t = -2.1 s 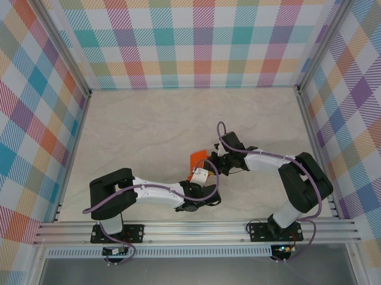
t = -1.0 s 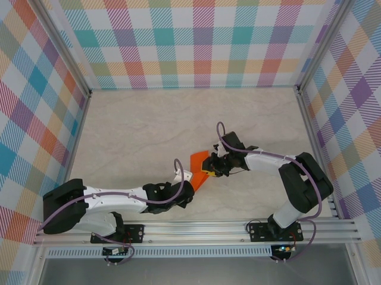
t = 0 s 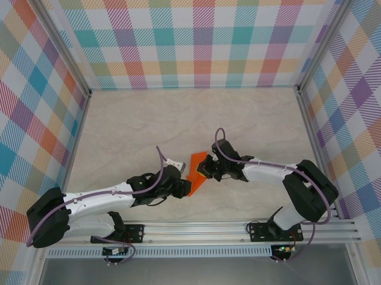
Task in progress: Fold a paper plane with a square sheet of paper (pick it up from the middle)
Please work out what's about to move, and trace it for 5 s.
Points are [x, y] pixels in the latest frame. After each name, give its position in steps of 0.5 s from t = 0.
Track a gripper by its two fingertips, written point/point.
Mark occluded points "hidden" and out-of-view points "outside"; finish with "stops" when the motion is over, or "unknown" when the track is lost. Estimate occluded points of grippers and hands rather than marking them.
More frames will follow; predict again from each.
robot's left gripper: [180, 182]/[189, 184] [181, 181]/[191, 184] [179, 178]/[190, 182] [184, 179]/[193, 184] [186, 180]/[189, 182] [189, 182]/[190, 183] [188, 183]/[189, 184] stops
robot's right gripper: [197, 171]/[197, 171] [197, 164]/[197, 164] [195, 167]/[198, 169] [196, 162]/[199, 165] [197, 165]/[201, 167] [201, 163]/[207, 166] [206, 170]/[208, 171] [193, 171]/[194, 172] stops

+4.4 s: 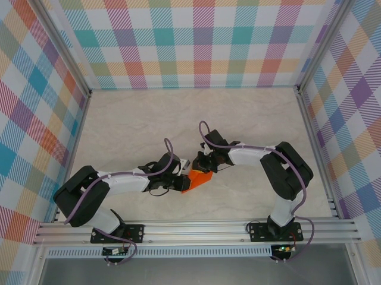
robot's right gripper: [193, 169]/[194, 170] [194, 170]/[195, 171] [195, 171]/[196, 171] [196, 170]/[198, 171] [199, 172]/[202, 173] [195, 170]/[197, 171] stops

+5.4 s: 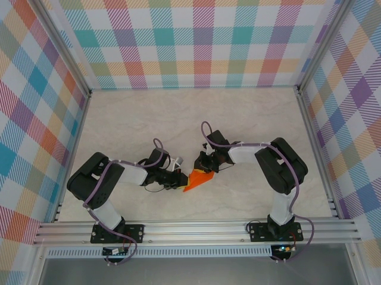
robot's left gripper: [189, 184]/[190, 184] [188, 184]/[190, 184] [186, 184]/[188, 183] [186, 186]/[186, 186] [185, 187]/[185, 187] [184, 178]/[186, 178] [191, 183]/[193, 183] [189, 186]/[190, 185] [187, 183]/[189, 183] [189, 189]/[190, 188] [186, 190]/[188, 189]

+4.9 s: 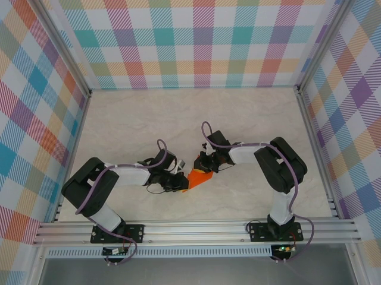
robot's left gripper: [187, 189]/[189, 189] [180, 194]/[181, 193] [191, 177]/[192, 177] [191, 182]/[192, 181] stops
robot's right gripper: [194, 170]/[195, 170] [194, 170]/[195, 170] [194, 170]/[195, 170] [194, 169]/[195, 170] [197, 169]/[198, 170] [195, 174]/[195, 174] [203, 166]/[203, 167] [210, 161]/[211, 161] [214, 158]/[215, 159] [215, 152]/[216, 153] [197, 176]/[197, 176]

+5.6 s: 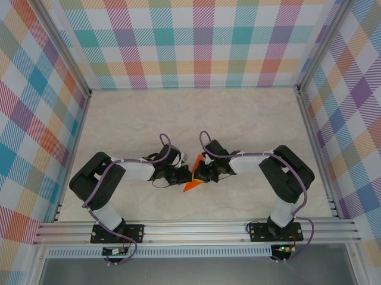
robot's left gripper: [192, 181]/[192, 181] [192, 181]/[192, 181] [192, 181]/[192, 181] [191, 181]/[191, 181] [192, 176]/[195, 175] [194, 180]/[197, 179] [188, 184]/[191, 184] [196, 174]/[199, 173] [192, 182]/[195, 182] [182, 191]/[186, 191] [178, 179]/[183, 178]
robot's right gripper: [195, 179]/[195, 179] [202, 170]/[202, 170] [206, 164]/[206, 164] [202, 169]/[202, 169] [201, 169]/[201, 169] [201, 169]/[201, 169] [201, 169]/[201, 169] [201, 169]/[201, 169] [201, 169]/[201, 169] [201, 169]/[201, 169] [203, 167]/[204, 167]

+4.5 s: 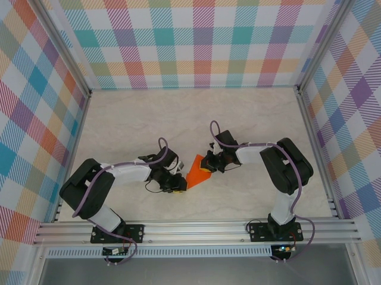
robot's left gripper: [182, 191]/[186, 191] [178, 179]/[183, 179] [181, 178]/[188, 178] [182, 179]/[188, 178] [183, 179]/[189, 179] [187, 182]/[193, 182] [187, 182]/[193, 182] [187, 182]/[193, 182] [188, 182]/[192, 182] [187, 181]/[192, 181] [182, 183]/[190, 182]
robot's right gripper: [201, 169]/[201, 169] [203, 167]/[204, 167] [212, 172]/[218, 175] [208, 173]/[214, 177] stops

